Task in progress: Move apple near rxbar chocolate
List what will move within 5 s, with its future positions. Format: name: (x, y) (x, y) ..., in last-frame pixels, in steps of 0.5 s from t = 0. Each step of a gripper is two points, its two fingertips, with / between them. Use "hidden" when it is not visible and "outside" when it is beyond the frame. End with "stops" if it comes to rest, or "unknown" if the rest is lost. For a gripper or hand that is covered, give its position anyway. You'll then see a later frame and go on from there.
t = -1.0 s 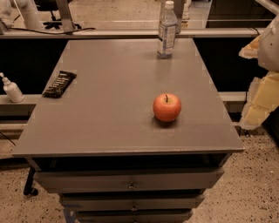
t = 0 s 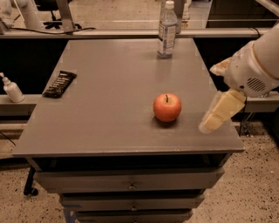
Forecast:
red apple: (167, 108) (167, 108) (167, 108) (167, 108) (167, 108) (166, 105) (166, 103) (165, 101) (163, 100) (141, 78) (116, 64)
robot gripper with yellow fingers: (203, 130)/(211, 70) (181, 130)/(194, 77) (167, 128)/(184, 81) (162, 130)/(181, 86) (161, 130)/(177, 92) (160, 124)/(174, 92) (160, 117)/(172, 91) (159, 113)/(169, 91) (158, 112)/(168, 90) (135, 89)/(146, 68) (109, 74)/(121, 56)

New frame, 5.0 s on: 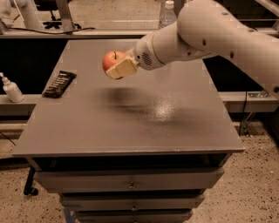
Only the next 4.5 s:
red apple: (116, 64) (99, 68) (85, 71) (81, 73) (79, 76) (79, 76) (79, 75) (80, 74) stops
robot gripper with yellow fingers: (109, 74)/(121, 56) (92, 77)/(104, 60) (78, 79)/(91, 62) (74, 81)/(86, 65) (72, 83)/(84, 68) (72, 84)/(84, 68) (72, 85)/(88, 66) (73, 88)/(94, 63) (73, 91)/(100, 60) (93, 98)/(121, 65)

